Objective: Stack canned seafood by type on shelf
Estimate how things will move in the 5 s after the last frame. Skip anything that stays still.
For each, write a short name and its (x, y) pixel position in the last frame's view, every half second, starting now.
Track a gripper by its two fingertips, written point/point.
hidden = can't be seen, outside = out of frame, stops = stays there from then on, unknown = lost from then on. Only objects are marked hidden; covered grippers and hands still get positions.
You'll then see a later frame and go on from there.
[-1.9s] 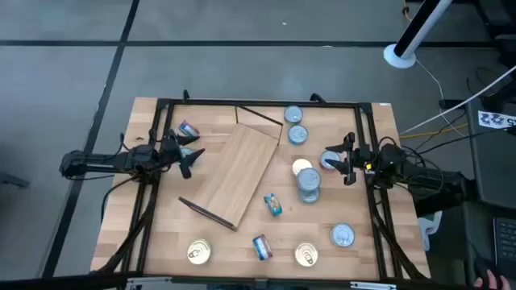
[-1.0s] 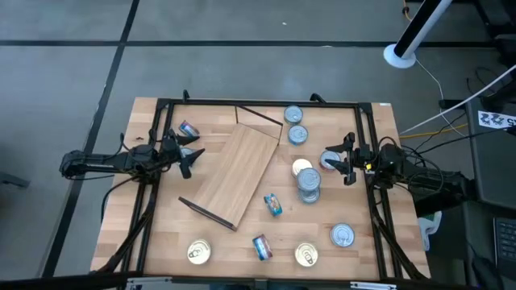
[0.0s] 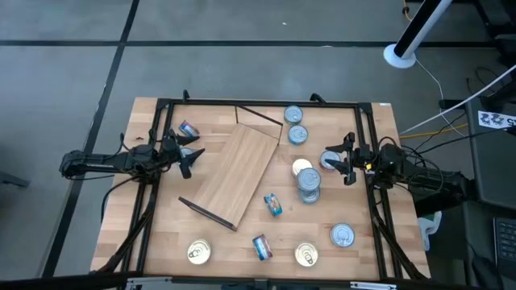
robot's right gripper: (325, 160)/(325, 149) (331, 147)/(331, 137) (309, 138)/(311, 127) (284, 155)/(285, 145) (274, 166)/(277, 160) (271, 186)/(275, 179) (270, 193)/(277, 186) (267, 200)/(274, 193) (264, 202)/(271, 194) (267, 201)/(277, 189) (269, 208)/(279, 198)

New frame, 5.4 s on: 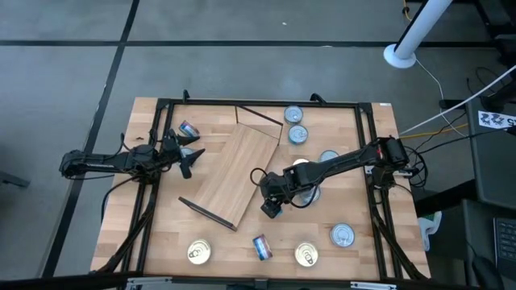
teal-label seafood can: (273, 206) (274, 205) (272, 203) (256, 176) (239, 149) (232, 149) (235, 151) (236, 150) stops
robot's right gripper: (270, 208)/(278, 199) (272, 208)/(276, 204) (269, 206)/(273, 201) (254, 180)/(258, 174) (240, 151)/(244, 148) (233, 149)/(237, 146) (235, 150)/(239, 147) (237, 151)/(243, 148) (239, 153)/(244, 150) (238, 153)/(245, 149) (245, 156)/(254, 151)

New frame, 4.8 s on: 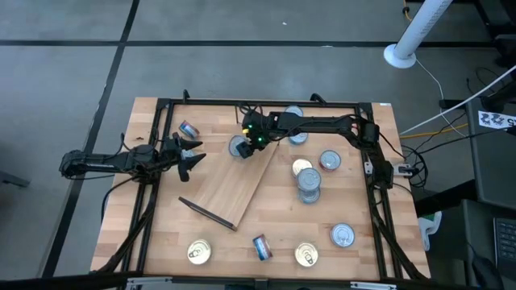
robot's left gripper: (203, 144)/(206, 155) (203, 144)/(206, 155) (200, 144)/(203, 156) (196, 142)/(200, 153) (192, 136)/(196, 148) (202, 135)/(205, 149) (196, 143)/(198, 156) (182, 148)/(184, 161) (183, 150)/(185, 162) (184, 153)/(187, 163) (188, 159)/(191, 169)
robot's right gripper: (241, 154)/(250, 149) (248, 158)/(257, 153) (253, 157)/(260, 149) (263, 152)/(267, 139) (276, 153)/(279, 138) (287, 166)/(290, 149) (294, 171)/(295, 154) (316, 164)/(320, 149) (305, 181)/(308, 167) (304, 185)/(306, 172) (303, 187)/(305, 174)

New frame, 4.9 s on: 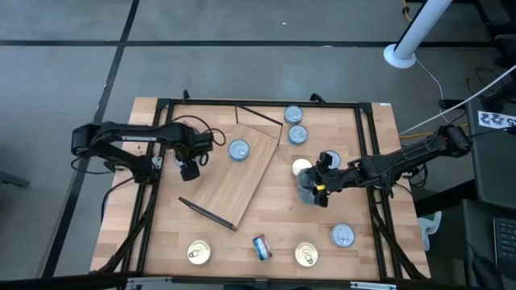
robot's left gripper: (187, 158)/(190, 168) (190, 158)/(193, 168) (189, 157)/(193, 166) (186, 159)/(189, 166) (187, 162)/(188, 164) (186, 163)/(186, 163) (188, 163)/(188, 163) (188, 162)/(188, 162) (192, 159)/(192, 159) stops

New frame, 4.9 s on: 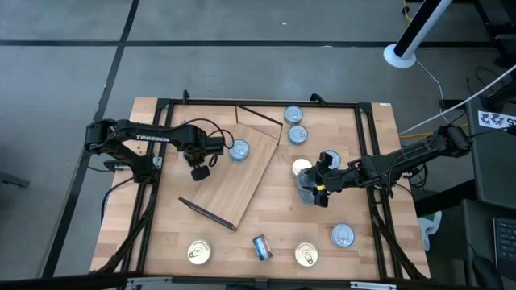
teal-label seafood can: (193, 154) hidden (213, 147) (221, 147) (229, 149) hidden hidden hidden hidden hidden (237, 147)
robot's left gripper: (196, 160)/(196, 160) (199, 156)/(199, 156) (209, 150)/(209, 150) (220, 147)/(220, 147) (232, 148)/(232, 148) (236, 154)/(236, 154) (236, 154)/(236, 155) (235, 151)/(236, 159) (236, 148)/(235, 162) (231, 142)/(229, 158) (202, 132)/(196, 147)

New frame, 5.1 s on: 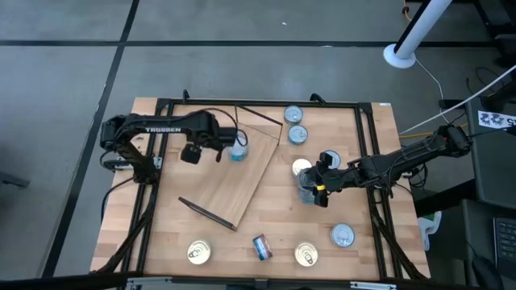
blue and orange seafood can: hidden hidden hidden (189, 130) (189, 130) (189, 129) (189, 128) hidden (210, 162) (222, 167) (225, 169)
robot's left gripper: (200, 130)/(194, 145) (195, 121)/(190, 135) (193, 123)/(186, 136) (193, 121)/(186, 134) (192, 121)/(186, 134) (191, 122)/(187, 133) (193, 124)/(190, 133) (195, 128)/(193, 138) (207, 150)/(205, 159) (222, 161)/(219, 170) (224, 165)/(219, 174)

